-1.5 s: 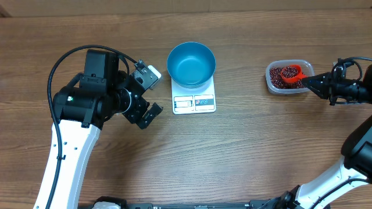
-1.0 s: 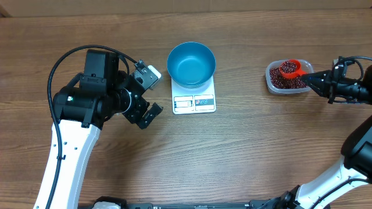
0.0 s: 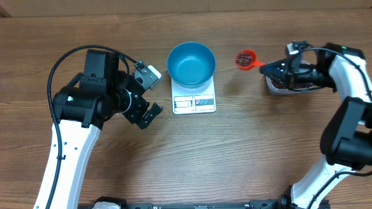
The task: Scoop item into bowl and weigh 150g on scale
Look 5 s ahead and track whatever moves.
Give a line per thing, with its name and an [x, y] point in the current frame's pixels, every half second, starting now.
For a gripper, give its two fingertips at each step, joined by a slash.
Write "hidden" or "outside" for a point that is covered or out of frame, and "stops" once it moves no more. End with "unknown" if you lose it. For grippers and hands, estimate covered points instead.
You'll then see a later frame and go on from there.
red measuring scoop: [248, 60] [225, 62] [201, 64] [203, 62] [205, 60] [201, 59] [200, 56] [206, 49] [205, 49] [204, 49] [231, 43]
robot's right gripper: [259, 70]/[259, 70] [231, 72]/[231, 72] [215, 72]/[215, 72] [216, 70]/[216, 70] [217, 68]/[217, 68] [209, 69]/[209, 69] [210, 66]/[210, 66] [215, 59]/[215, 59] [216, 59]/[216, 59] [214, 60]/[214, 60] [222, 58]/[222, 58]

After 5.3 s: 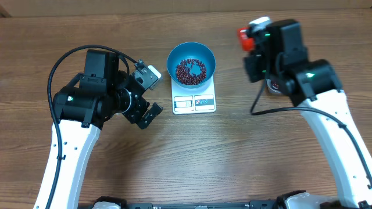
red measuring scoop: [246, 39] hidden hidden hidden hidden hidden [289, 78] [288, 78] [287, 77] [292, 77] [298, 77]
robot's right gripper: [256, 56]/[256, 56] [308, 70]/[308, 70] [295, 82]/[295, 82] [300, 81]/[300, 81] [291, 85]/[291, 85] [282, 87]/[282, 87] [289, 86]/[289, 86] [290, 83]/[290, 83] [286, 87]/[286, 87] [295, 87]/[295, 87] [300, 87]/[300, 87]

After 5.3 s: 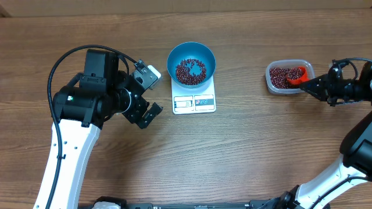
red measuring scoop: [298, 76] [296, 74] [295, 69] [281, 59] [244, 56] [208, 57] [201, 61] [202, 62] [197, 65] [198, 59] [200, 51]
robot's right gripper: [300, 86]/[300, 86] [299, 85]/[299, 85] [298, 80]/[298, 80] [283, 73]/[283, 73] [248, 71]/[248, 71] [218, 72]/[218, 72] [210, 75]/[210, 75] [213, 74]/[213, 74] [204, 78]/[204, 78] [206, 73]/[206, 73] [209, 67]/[209, 67]

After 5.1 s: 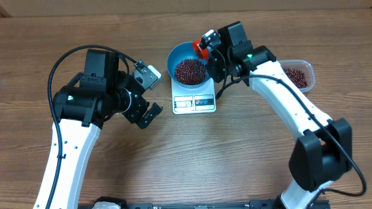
red measuring scoop: [201, 50] [198, 40] [213, 39] [271, 53] [302, 75] hidden hidden hidden hidden [306, 69] [304, 68]
robot's right gripper: [211, 64]/[211, 64] [211, 59]/[211, 59] [220, 53]/[220, 53] [271, 78]/[271, 78] [294, 93]/[294, 93] [294, 92]/[294, 92] [291, 85]/[291, 85] [292, 75]/[292, 75] [297, 78]/[297, 78] [298, 84]/[298, 84] [296, 83]/[296, 83]

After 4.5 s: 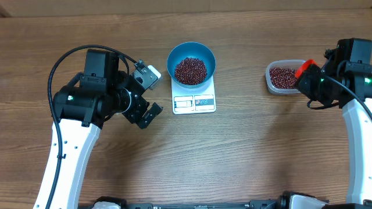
red measuring scoop: [306, 69] [304, 68] [301, 70] [299, 70] [299, 70] [299, 72] [302, 65] [298, 75] hidden hidden hidden
robot's right gripper: [298, 84]/[298, 84] [296, 83]/[296, 83] [294, 83]/[294, 83] [293, 83]/[293, 83] [293, 83]/[293, 83] [294, 88]/[294, 88] [298, 80]/[298, 80] [296, 91]/[296, 91] [303, 85]/[303, 85] [300, 85]/[300, 85] [298, 91]/[298, 91]

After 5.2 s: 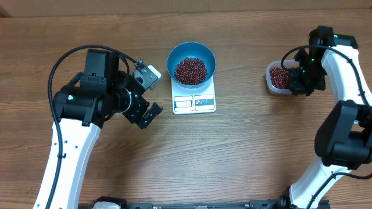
red measuring scoop: hidden [284, 78] [283, 78] [289, 77] [295, 76] [295, 76] [291, 72] [285, 63] [256, 59] [227, 57] [217, 60]
robot's right gripper: [294, 93]/[294, 93] [283, 90]/[283, 90] [280, 91]/[280, 91] [292, 88]/[292, 88] [300, 89]/[300, 89] [298, 88]/[298, 88] [296, 85]/[296, 85] [288, 78]/[288, 78] [260, 73]/[260, 73] [234, 74]/[234, 74] [218, 76]/[218, 76]

